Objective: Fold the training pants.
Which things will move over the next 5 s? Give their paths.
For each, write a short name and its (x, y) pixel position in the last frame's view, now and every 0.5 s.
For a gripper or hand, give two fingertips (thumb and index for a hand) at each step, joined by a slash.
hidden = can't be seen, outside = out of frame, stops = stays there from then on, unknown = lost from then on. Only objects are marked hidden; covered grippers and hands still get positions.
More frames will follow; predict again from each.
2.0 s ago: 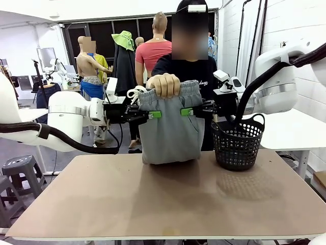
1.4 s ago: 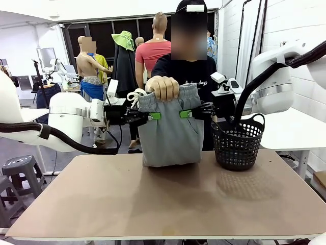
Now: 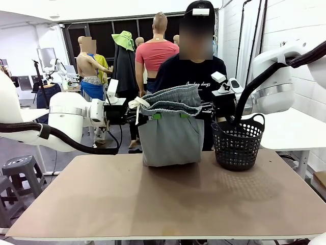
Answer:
hand on the right: (219, 126)/(222, 133) (214, 126)/(217, 133) (211, 126)/(213, 133) outside outside outside outside outside outside outside (194, 93)/(191, 94)

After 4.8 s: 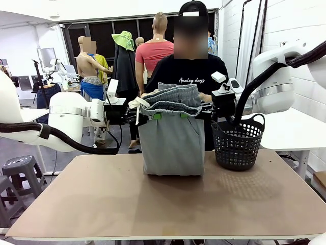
gray training pants: (172, 130) (172, 131) (172, 130) (172, 128) (172, 134) (172, 137) stops
hand on the left: (160, 93)/(157, 90) (157, 95)/(155, 92) (150, 89)/(151, 91) (141, 81)/(144, 87) (139, 87)/(141, 94) (138, 89)/(140, 97) (145, 91)/(149, 90) (154, 91)/(160, 88) (146, 87)/(149, 87) (149, 84)/(147, 87) (166, 85)/(158, 89)
hand on the right: (194, 95)/(190, 96) (194, 91)/(192, 91) (191, 85)/(189, 87) (188, 78)/(187, 84) (186, 84)/(191, 95) (181, 87)/(186, 100) (179, 87)/(184, 100) (178, 86)/(184, 100) (180, 85)/(185, 100) (181, 85)/(187, 99) (180, 85)/(188, 97)

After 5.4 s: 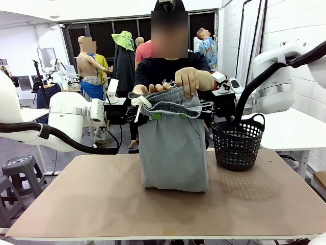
hand on the left: (170, 86)/(161, 90) (166, 96)/(166, 105) (168, 90)/(165, 90) (169, 91)/(169, 89) (170, 94)/(173, 98) stops
hand on the right: (179, 85)/(187, 96) (177, 86)/(186, 96) (167, 83)/(177, 90) (168, 82)/(174, 99) (182, 84)/(185, 92) (197, 73)/(200, 77) outside (214, 125)/(217, 131) stops

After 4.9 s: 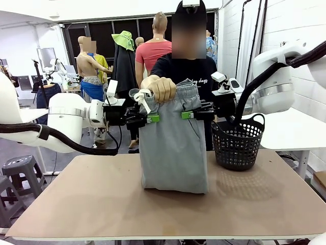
gray training pants: (173, 138) (172, 138) (171, 139) (169, 140) (167, 141) (164, 142) (166, 142) (169, 142) stops
left gripper: (159, 118)/(157, 112) (155, 122)/(152, 109) (153, 122)/(151, 109) (150, 122)/(148, 109) (144, 122)/(143, 109) (139, 123)/(138, 110) (132, 123)/(132, 111) (125, 124)/(127, 114) (126, 122)/(127, 111) (133, 118)/(131, 106) (138, 121)/(137, 108)
right gripper: (181, 115)/(181, 110) (185, 117)/(182, 105) (186, 117)/(182, 105) (188, 116)/(183, 105) (190, 116)/(185, 105) (192, 116)/(187, 105) (193, 116)/(188, 105) (193, 116)/(190, 104) (193, 116)/(190, 104) stops
hand on the left: (169, 94)/(172, 99) (168, 93)/(171, 98) (168, 94)/(171, 99) (166, 94)/(169, 99) (164, 95)/(167, 100) (163, 96)/(165, 100) (167, 95)/(170, 100) (172, 94)/(175, 99) stops

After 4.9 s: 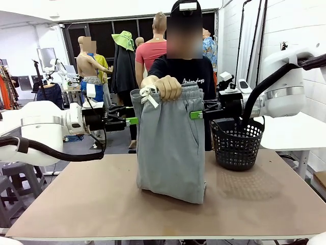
left gripper: (138, 120)/(137, 108) (141, 122)/(140, 109) (146, 123)/(144, 110) (150, 122)/(148, 109) (151, 120)/(149, 107) (154, 118)/(151, 105) (157, 117)/(155, 105) (158, 119)/(156, 107) (158, 122)/(157, 109) (160, 119)/(159, 109) (162, 115)/(161, 108)
right gripper: (191, 115)/(190, 104) (190, 116)/(189, 104) (190, 116)/(189, 105) (189, 117)/(189, 105) (189, 117)/(189, 105) (189, 118)/(188, 106) (184, 121)/(186, 108) (182, 119)/(184, 107) (180, 117)/(182, 106) (179, 114)/(181, 105) (179, 111)/(180, 105)
hand on the right: outside (211, 139)/(213, 146) (211, 139)/(213, 146) outside outside outside outside outside outside outside (211, 130)/(214, 138)

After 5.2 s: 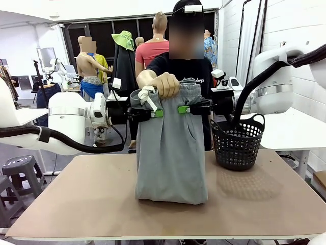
gray training pants: (170, 142) (168, 143) (169, 146) (169, 146) (169, 146) (169, 146) (169, 146) (169, 146) (169, 146) (166, 139) (162, 132)
left gripper: (163, 113)/(161, 107) (160, 112)/(160, 110) (160, 114)/(160, 112) (160, 114)/(160, 112) (160, 114)/(160, 112) (160, 114)/(160, 112) (160, 114)/(160, 112) (160, 114)/(160, 112) (160, 114)/(160, 112) (157, 105)/(156, 103) (153, 95)/(153, 93)
right gripper: (178, 110)/(179, 105) (178, 110)/(178, 108) (177, 113)/(178, 111) (177, 113)/(178, 111) (177, 113)/(178, 111) (177, 113)/(178, 111) (177, 113)/(178, 111) (177, 113)/(178, 111) (177, 113)/(178, 111) (173, 103)/(174, 101) (170, 94)/(170, 92)
hand on the left: (173, 90)/(176, 94) (171, 91)/(175, 96) (170, 93)/(173, 99) (174, 89)/(177, 91) (178, 84)/(182, 84) outside outside outside outside outside (216, 121)/(219, 131)
hand on the right: (211, 130)/(214, 138) (211, 130)/(213, 139) (210, 129)/(213, 138) (211, 129)/(213, 138) (211, 129)/(213, 138) (211, 128)/(214, 137) (212, 127)/(215, 135) (213, 127)/(216, 134) (212, 127)/(215, 134) (228, 125)/(236, 128) (243, 122)/(256, 121)

